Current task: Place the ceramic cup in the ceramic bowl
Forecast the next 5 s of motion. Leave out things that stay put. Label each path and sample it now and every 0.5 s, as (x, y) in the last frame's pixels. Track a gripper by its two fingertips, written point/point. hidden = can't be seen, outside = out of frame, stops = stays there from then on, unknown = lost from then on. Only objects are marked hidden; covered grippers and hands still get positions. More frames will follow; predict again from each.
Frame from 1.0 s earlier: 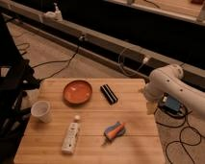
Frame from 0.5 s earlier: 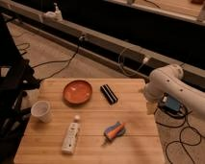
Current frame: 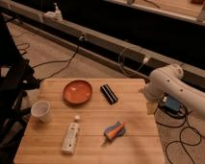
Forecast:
robot's right gripper: (148, 114)/(140, 94) (148, 114)/(140, 94) (148, 114)/(140, 94) (147, 112)/(138, 92) (125, 110)/(113, 92) (108, 116)/(93, 99) (103, 113)/(87, 97) (84, 106)/(66, 92) (78, 104)/(59, 92) (72, 107)/(52, 96) (63, 109)/(41, 100)

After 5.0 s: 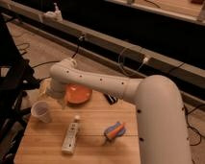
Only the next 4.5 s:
translucent white cup: (42, 111) (42, 111) (43, 110) (46, 102) (55, 93) (68, 83) (77, 77) (80, 80) (81, 86) (80, 88)
robot's right gripper: (63, 109)/(41, 100) (60, 114)/(38, 105) (58, 114)/(46, 109) (55, 105)/(54, 105) (61, 91)/(60, 90) (81, 82)/(81, 81) (84, 83)/(82, 80) (89, 89)/(82, 77) (90, 97)/(80, 80) (93, 91)/(84, 74)

